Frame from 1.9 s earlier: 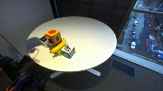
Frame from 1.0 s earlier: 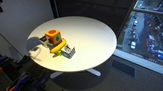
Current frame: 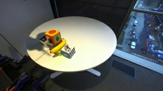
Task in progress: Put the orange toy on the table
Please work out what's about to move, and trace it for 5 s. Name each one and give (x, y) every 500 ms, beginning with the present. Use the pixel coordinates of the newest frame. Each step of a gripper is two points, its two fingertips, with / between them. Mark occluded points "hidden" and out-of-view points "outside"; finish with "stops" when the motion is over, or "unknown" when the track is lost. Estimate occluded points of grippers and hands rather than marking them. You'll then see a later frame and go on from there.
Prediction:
gripper: (26, 0)/outside (34, 5)/(28, 4) (43, 10)/(35, 9) (51, 16)/(42, 14) (54, 22)/(46, 20) (54, 27)/(46, 24) (54, 29)/(46, 26) (54, 29)/(46, 26) (54, 31)/(46, 27) (55, 33)/(47, 30) (57, 35)/(49, 32)

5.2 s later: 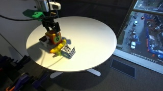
orange soft toy cube: (54, 37) (54, 37) (52, 35) (51, 32) (51, 32) (52, 32) (53, 31) (54, 32) (54, 32) (55, 33) (54, 35)
gripper: (57, 36)/(50, 33) (57, 36)/(51, 34) (54, 34)/(50, 32) (52, 31)/(48, 30) (52, 31)/(49, 30) (54, 30)/(50, 30) (55, 30)/(51, 29) (55, 30)/(52, 29) (55, 31)/(52, 30) (56, 32)/(53, 31) (56, 34)/(53, 33)

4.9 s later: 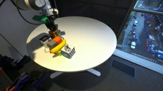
gripper: (56, 34)/(53, 33) (56, 35)/(51, 34) (57, 35)/(51, 33) (56, 32)/(50, 29) (54, 27)/(48, 24) (52, 25)/(45, 23) (48, 25)/(41, 23) (45, 24)/(39, 21) (42, 20)/(35, 18) (38, 15)/(31, 13) (31, 11)/(22, 9)

